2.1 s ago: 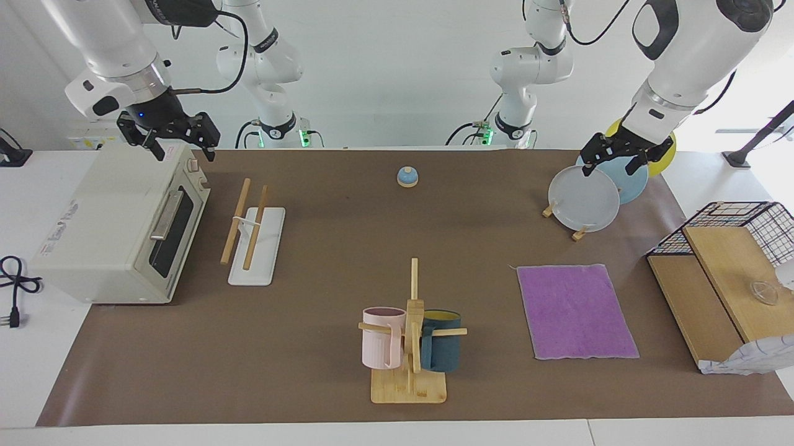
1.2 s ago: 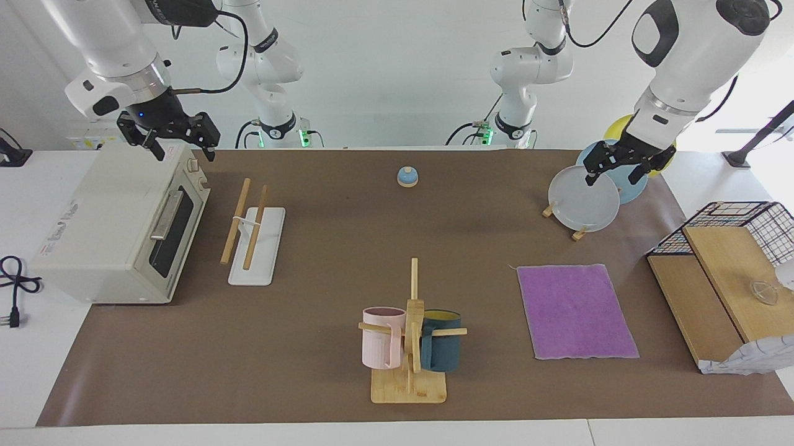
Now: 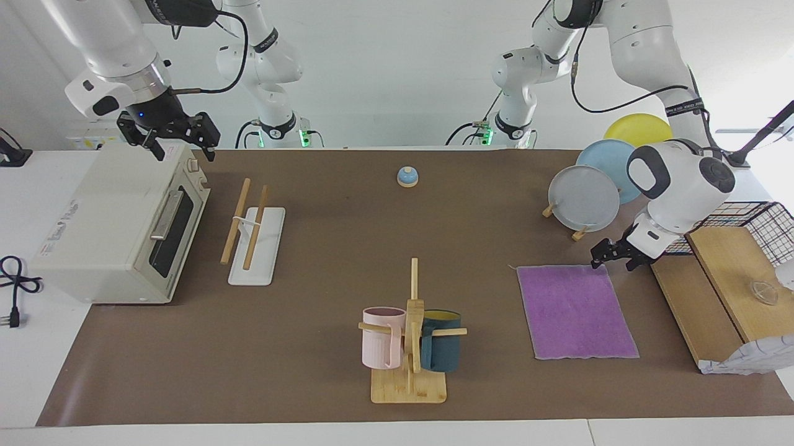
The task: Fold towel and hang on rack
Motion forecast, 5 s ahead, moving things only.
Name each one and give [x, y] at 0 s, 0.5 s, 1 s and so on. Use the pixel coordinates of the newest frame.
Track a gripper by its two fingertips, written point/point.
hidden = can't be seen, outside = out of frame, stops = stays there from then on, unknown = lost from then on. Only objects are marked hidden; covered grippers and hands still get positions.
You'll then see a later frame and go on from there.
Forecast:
purple and grey towel: [576, 311] [576, 311] [576, 311] [576, 311] [576, 311] [576, 311] [576, 311] [576, 311] [576, 311] [564, 313] [554, 314]
robot's left gripper: [597, 267]/[630, 268] [597, 274]/[626, 276] [595, 277]/[620, 279] [598, 277]/[619, 278] [603, 278]/[614, 279] [606, 278]/[607, 278] [606, 279]/[607, 279] [606, 281]/[607, 281] [607, 279]/[608, 279] [580, 276]/[581, 276] [535, 271]/[535, 271]

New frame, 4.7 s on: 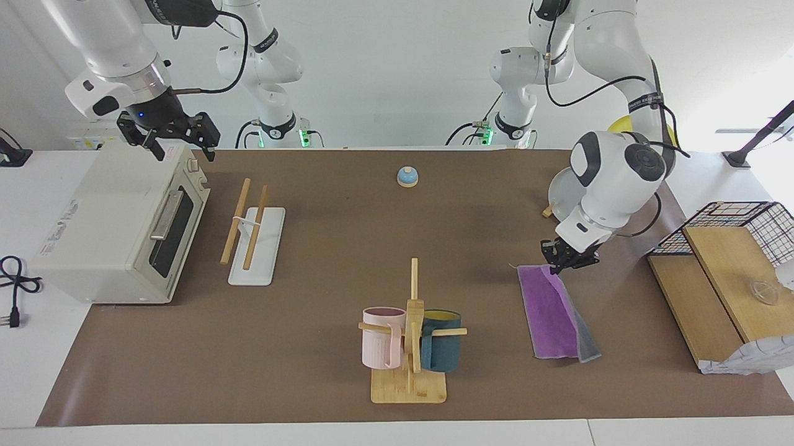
purple and grey towel: [556, 315] [552, 313] [551, 312] [551, 312] [551, 312] [551, 312] [551, 312] [551, 312] [551, 311] [552, 281] [515, 245]
robot's left gripper: [554, 273]/[554, 273] [530, 268]/[535, 269] [534, 257]/[566, 262] [557, 267]/[589, 274] [546, 283]/[573, 288] [548, 289]/[574, 294] [549, 293]/[564, 296] [554, 296]/[555, 296] [555, 295]/[556, 295] [564, 277]/[565, 277] [523, 234]/[523, 233]

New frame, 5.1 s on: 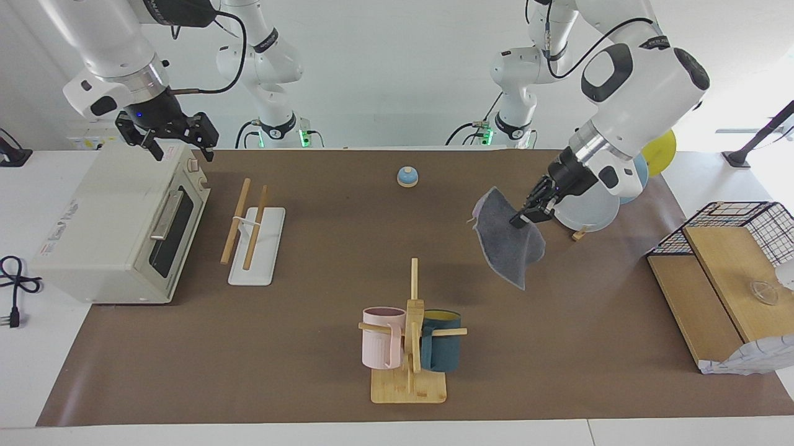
purple and grey towel: [507, 239] [465, 203] [398, 195] [396, 195] [395, 195] [395, 194] [398, 194] [396, 195] [379, 207] [339, 229] [297, 231]
robot's left gripper: [517, 225]/[517, 225] [487, 194]/[487, 193] [417, 184]/[417, 184] [414, 184]/[413, 183] [411, 183]/[410, 182] [410, 184]/[410, 183] [410, 183]/[409, 182] [406, 181]/[405, 180] [415, 188]/[396, 166] [479, 210]/[462, 183] [540, 217]/[539, 196]
robot's right gripper: [162, 157]/[209, 158] [204, 169]/[245, 166] [295, 157]/[316, 165] [343, 152]/[344, 174] [368, 150]/[363, 174] [375, 169]/[370, 194] [401, 180]/[401, 188] [398, 186]/[398, 186] [386, 194]/[386, 194] [327, 214]/[328, 214] [294, 215]/[294, 215]

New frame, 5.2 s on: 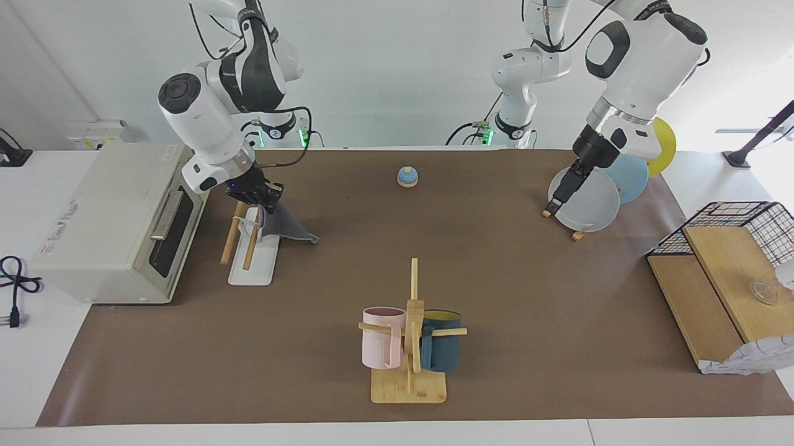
purple and grey towel: [282, 224] [258, 222] [247, 221] stops
robot's left gripper: [552, 212]/[563, 195] [583, 187]/[621, 181] [574, 175]/[614, 172] stops
robot's right gripper: [271, 211]/[272, 211] [229, 211]/[230, 211] [215, 210]/[216, 210] [210, 209]/[215, 209] [188, 208]/[225, 205] [171, 186]/[214, 182] [155, 163]/[201, 163] [151, 167]/[198, 166] [155, 159]/[201, 158] stops

